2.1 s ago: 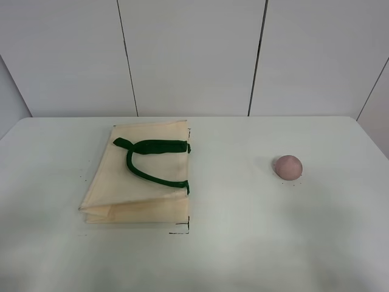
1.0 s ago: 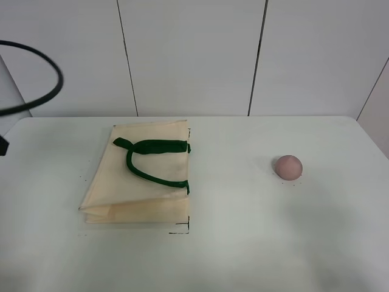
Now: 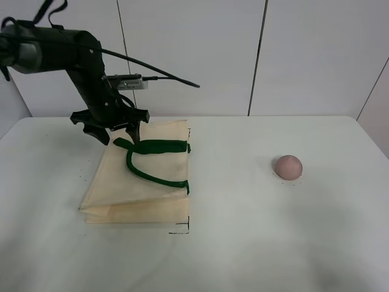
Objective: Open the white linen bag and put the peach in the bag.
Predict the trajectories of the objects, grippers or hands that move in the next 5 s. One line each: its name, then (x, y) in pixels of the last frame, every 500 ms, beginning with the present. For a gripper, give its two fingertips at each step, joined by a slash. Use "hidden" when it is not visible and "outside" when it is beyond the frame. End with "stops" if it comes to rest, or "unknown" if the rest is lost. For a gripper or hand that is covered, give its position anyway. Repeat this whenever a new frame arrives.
cream linen bag with green handles: (140, 173) (140, 173) (140, 173) (140, 173) (139, 170) (136, 164) (134, 158) stops
left gripper: (107, 145)/(137, 144) (117, 163)/(144, 162) (122, 170)/(142, 170) (131, 171)/(136, 171) (127, 128)/(131, 128) (122, 75)/(127, 75) (116, 58)/(120, 58) (113, 52)/(118, 52) stops
right gripper: outside outside outside outside outside outside outside (301, 144)/(343, 141) (274, 162)/(310, 158) (272, 170)/(303, 166) (275, 173)/(297, 170)

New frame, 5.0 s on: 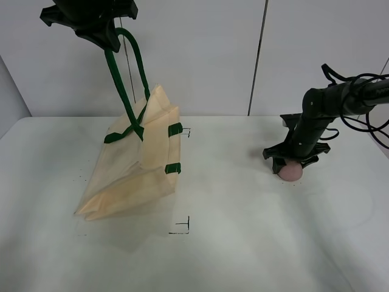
cream linen bag with green handles: (133, 156) (133, 156) (132, 155) (132, 155) (131, 154) (130, 154) (125, 155) (126, 156) (128, 156) stops
pink peach: (289, 169) (282, 152) (213, 108) (168, 137) (159, 137) (154, 140) (145, 143) (143, 150) (138, 154) stops
right gripper: (275, 173)/(297, 170) (275, 153)/(280, 150) (205, 106)/(210, 103) (160, 140)/(163, 137) (150, 139)/(153, 136) (143, 143)/(146, 139) (132, 148)/(135, 141) (136, 153)/(141, 135) (153, 157)/(173, 145) (210, 149)/(244, 143) (246, 147)/(282, 144)

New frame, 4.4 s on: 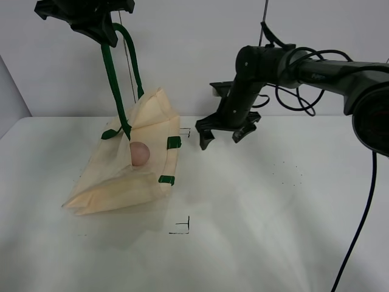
cream linen bag with green handles: (129, 156) (129, 156) (129, 156) (129, 156) (129, 156) (129, 160) (128, 165) (128, 170) stops
left gripper: (110, 46)/(115, 46) (110, 46)/(115, 46) (110, 46)/(115, 46) (110, 46)/(115, 46) (110, 46)/(115, 46) (115, 73)/(123, 73) (121, 108)/(133, 107) (120, 134)/(139, 135) (87, 132)/(117, 134) (52, 138)/(84, 137) (28, 136)/(65, 135)
right gripper: (203, 150)/(236, 142) (239, 147)/(275, 143) (275, 145)/(313, 145) (330, 179)/(371, 179) outside outside outside outside outside outside outside

